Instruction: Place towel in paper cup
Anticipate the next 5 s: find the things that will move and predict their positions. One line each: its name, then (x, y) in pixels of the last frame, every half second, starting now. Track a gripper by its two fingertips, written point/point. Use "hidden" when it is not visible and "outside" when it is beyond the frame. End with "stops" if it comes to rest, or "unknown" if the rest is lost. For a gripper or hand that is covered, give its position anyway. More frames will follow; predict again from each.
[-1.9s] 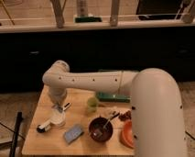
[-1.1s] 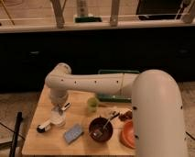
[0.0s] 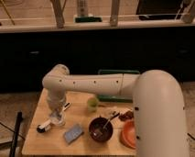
robot's right gripper: (56, 114)/(54, 114) (56, 115)/(55, 115) (61, 116)/(51, 115) (67, 116)/(44, 114) (67, 116)/(43, 115) (67, 116)/(43, 115) (67, 116)/(43, 114) (67, 115)/(44, 113) (68, 113)/(44, 112) stops

